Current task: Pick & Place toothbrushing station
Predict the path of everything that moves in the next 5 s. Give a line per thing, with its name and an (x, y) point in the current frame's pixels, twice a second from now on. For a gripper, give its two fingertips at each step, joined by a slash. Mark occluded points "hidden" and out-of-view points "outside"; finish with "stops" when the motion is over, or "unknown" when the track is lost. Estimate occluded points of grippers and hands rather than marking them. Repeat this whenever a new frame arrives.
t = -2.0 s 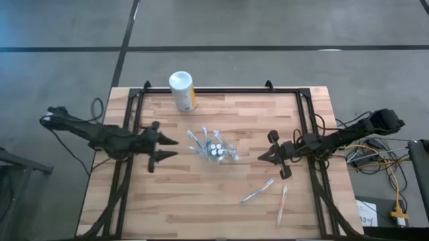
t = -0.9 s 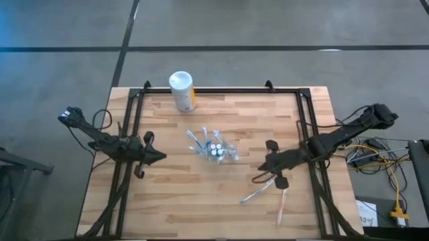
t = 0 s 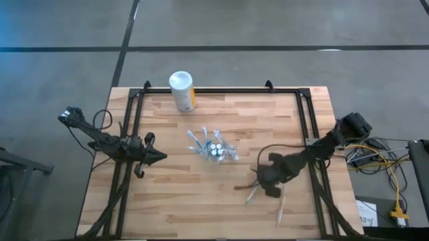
blue wrapped toothbrush: (256, 187) (255, 184) (255, 184) hidden hidden (266, 191) (266, 191) (266, 191) (267, 191) (271, 186) (254, 173)
orange wrapped toothbrush: (282, 206) (282, 206) (282, 206) (282, 206) (282, 206) (282, 206) (282, 206) (282, 206) (283, 206) (301, 201) (305, 199)
robot's right gripper: (268, 179)/(268, 179) (261, 159)/(261, 159) (253, 182)/(253, 182) (257, 196)/(257, 196) (263, 190)/(263, 190) (267, 181)/(267, 181) (261, 183)/(268, 177) (263, 182)/(272, 176) (264, 181)/(270, 176) (267, 179)/(267, 178) (254, 173)/(254, 172)

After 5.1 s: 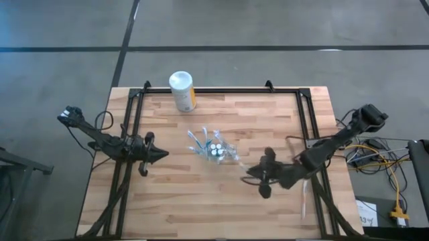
blue wrapped toothbrush: (248, 169) (247, 175) (253, 187) (239, 168) (228, 151) (227, 141) (226, 137) (225, 135) stops
robot's left gripper: (170, 155)/(170, 156) (170, 151)/(170, 152) (170, 151)/(170, 152) (170, 147)/(170, 147) (170, 147)/(170, 148) (170, 147)/(170, 148) (170, 148)/(170, 148) (170, 147)/(170, 148) (170, 148)/(170, 149) (174, 157)/(174, 157) (187, 156)/(187, 156)
robot's right gripper: (247, 172)/(247, 172) (245, 176)/(245, 176) (250, 189)/(250, 189) (237, 179)/(237, 179) (226, 150)/(226, 150) (228, 140)/(228, 139) (227, 132)/(227, 131) (226, 131)/(227, 129) (230, 126)/(233, 118) (247, 127)/(248, 125) (251, 132)/(251, 132)

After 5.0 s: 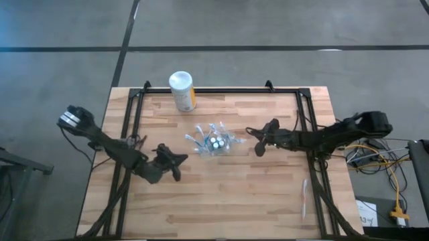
blue wrapped toothbrush: (223, 134) (223, 134) (222, 135) (221, 140) (221, 143) stops
robot's left gripper: (187, 156)/(187, 156) (194, 154)/(195, 154) (194, 149)/(194, 149) (195, 145)/(195, 145) (195, 146)/(195, 146) (198, 153)/(198, 153) (190, 156)/(191, 157) (185, 158)/(186, 159) (196, 175)/(196, 175) (199, 165)/(199, 165) (200, 162)/(200, 162)
robot's right gripper: (251, 132)/(251, 132) (238, 135)/(238, 135) (232, 140)/(232, 140) (232, 146)/(232, 146) (232, 149)/(232, 149) (233, 145)/(233, 145) (239, 147)/(239, 147) (248, 154)/(248, 154) (250, 145)/(250, 145) (250, 152)/(250, 152) (251, 165)/(251, 165)

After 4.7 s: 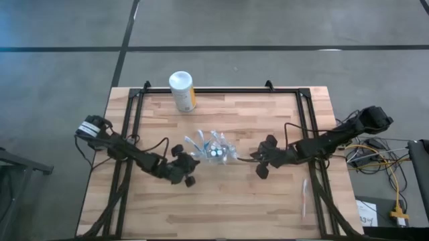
robot's left gripper: (200, 162)/(200, 162) (199, 171)/(199, 171) (180, 171)/(180, 172) (165, 158)/(165, 159) (165, 161)/(165, 161) (167, 156)/(167, 157) (167, 156)/(167, 157) (168, 157)/(167, 158) (167, 163)/(167, 164) (165, 168)/(165, 169) (165, 168)/(165, 169)
robot's right gripper: (250, 155)/(250, 155) (256, 173)/(256, 173) (267, 179)/(267, 179) (275, 177)/(275, 176) (273, 173)/(273, 173) (267, 168)/(267, 168) (266, 167)/(266, 167) (257, 158)/(257, 158) (246, 173)/(246, 173) (267, 201)/(267, 201) (288, 214)/(290, 212)

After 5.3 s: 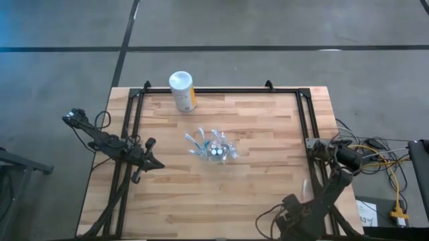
orange wrapped toothbrush: (304, 199) (302, 198) (300, 198) (282, 191) (264, 184) (244, 177) (215, 173) (186, 169) (183, 167) (180, 164) (178, 163)
robot's left gripper: (165, 168)/(165, 169) (165, 168)/(165, 169) (165, 168)/(165, 169) (166, 167)/(165, 168) (166, 165)/(166, 166) (168, 157)/(168, 157) (167, 163)/(167, 164) (172, 166)/(171, 170) (177, 155)/(177, 166) (181, 152)/(181, 164) (181, 162)/(181, 165)
robot's right gripper: (295, 216)/(303, 212) (298, 212)/(306, 208) (295, 211)/(301, 207) (292, 208)/(293, 208) (273, 190)/(274, 190) (248, 179)/(248, 179) (210, 174)/(210, 173) (187, 172)/(187, 171) (186, 162)/(186, 162) (183, 163)/(183, 162) (179, 162)/(179, 161)

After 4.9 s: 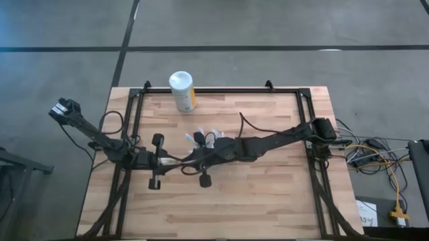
orange wrapped toothbrush: (178, 163) (176, 163) (166, 158) (156, 153) (164, 154) (178, 142) (193, 143) (199, 144) stops
robot's left gripper: (182, 161)/(181, 166) (180, 163)/(180, 164) (172, 159)/(172, 160) (165, 154)/(165, 155) (171, 161)/(171, 162) (184, 143)/(184, 143) (199, 142)/(199, 143) (207, 144)/(207, 145) stops
robot's right gripper: (180, 162)/(180, 161) (179, 163)/(179, 159) (185, 167)/(185, 157) (202, 174)/(199, 164) (235, 151)/(235, 145) (239, 148)/(239, 148) stops

